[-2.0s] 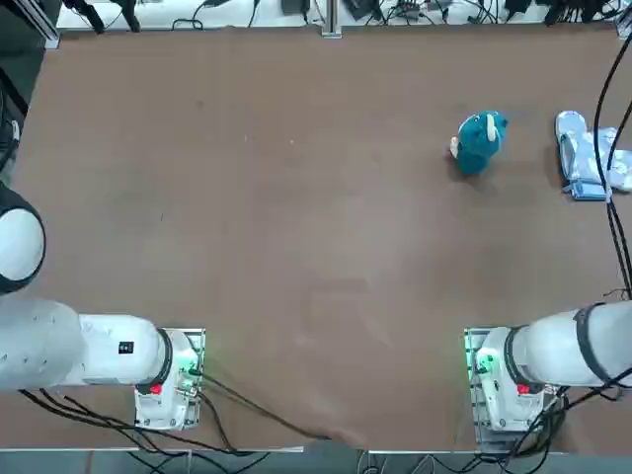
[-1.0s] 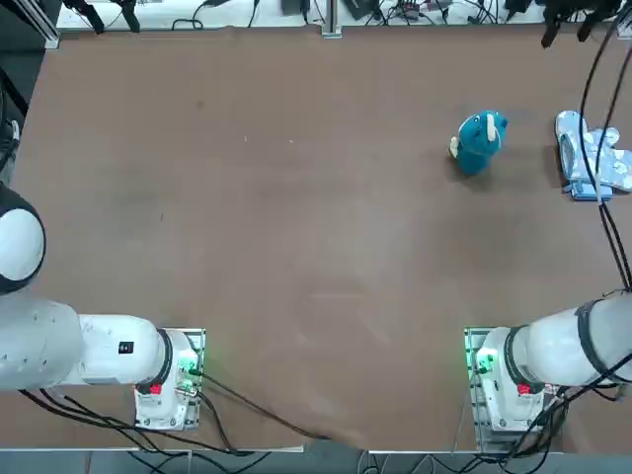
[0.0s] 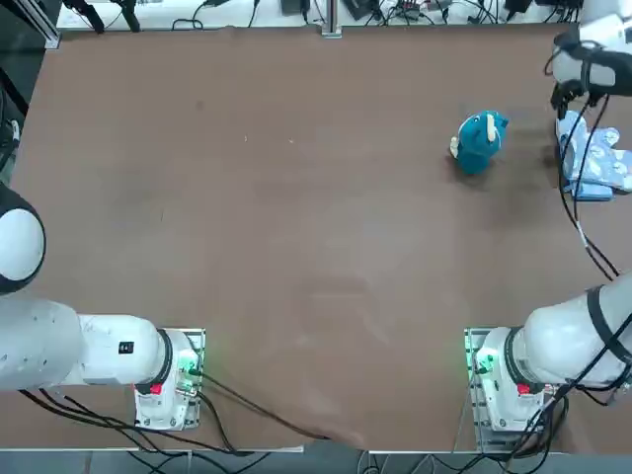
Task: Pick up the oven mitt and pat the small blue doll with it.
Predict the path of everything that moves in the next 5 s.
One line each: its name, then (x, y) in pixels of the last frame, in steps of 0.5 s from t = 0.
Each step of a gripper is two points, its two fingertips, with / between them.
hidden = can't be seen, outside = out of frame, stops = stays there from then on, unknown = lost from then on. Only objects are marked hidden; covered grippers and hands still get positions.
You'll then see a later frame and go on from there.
light blue patterned oven mitt: (595, 160) (595, 160) (595, 160) (595, 160) (595, 160) (596, 160) (596, 161) (596, 161) (593, 154) (585, 139) (573, 125)
right gripper: (561, 118)/(594, 108) (565, 145)/(596, 135) (567, 161)/(596, 152) (567, 166)/(595, 157) (571, 165)/(591, 158) (577, 163)/(583, 160) (576, 164)/(582, 161) (575, 162)/(581, 159) (581, 145)/(587, 142) (585, 117)/(591, 115) (580, 94)/(586, 93)

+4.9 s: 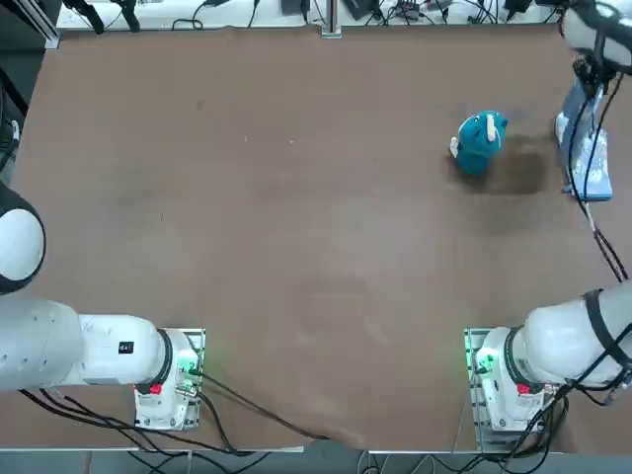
light blue patterned oven mitt: (579, 126) (557, 122) (527, 112) (520, 95) (540, 94) (520, 112) (527, 103) (532, 104) (519, 117) (516, 104) (535, 89)
right gripper: (587, 94)/(592, 93) (561, 93)/(567, 93) (535, 84)/(541, 84) (531, 66)/(536, 67) (543, 64)/(549, 65) (524, 80)/(530, 81) (529, 72)/(535, 73) (531, 72)/(537, 72) (517, 85)/(523, 85) (517, 71)/(523, 71) (553, 62)/(558, 62)

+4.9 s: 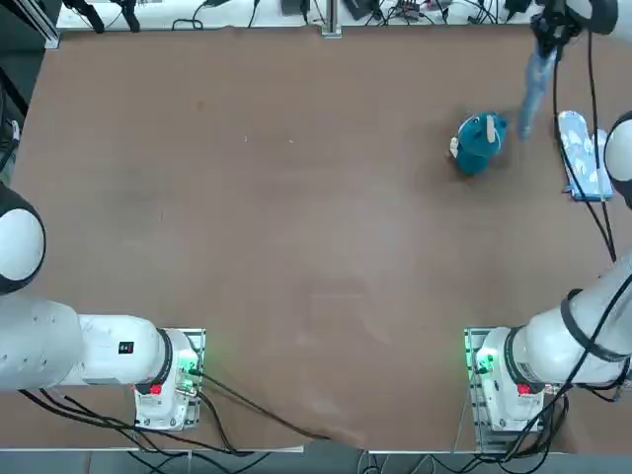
light blue patterned oven mitt: (535, 89) hidden hidden hidden (624, 144) (614, 154) (601, 158) (595, 157) stops
right gripper: (541, 56)/(547, 56) (587, 79)/(593, 79) (622, 103)/(628, 102) (622, 126)/(628, 124) (609, 139)/(615, 137) (589, 144)/(594, 142) (571, 150)/(579, 147) (557, 153)/(577, 148) (546, 142)/(576, 133) (541, 113)/(573, 100) (541, 70)/(576, 57)

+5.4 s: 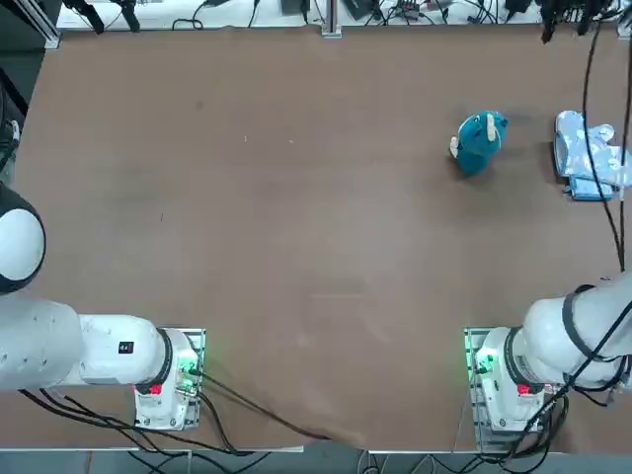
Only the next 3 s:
right gripper: (545, 42)/(582, 35) (552, 16)/(591, 10) (554, 10)/(592, 6) (552, 15)/(591, 11) (550, 21)/(589, 17) stops

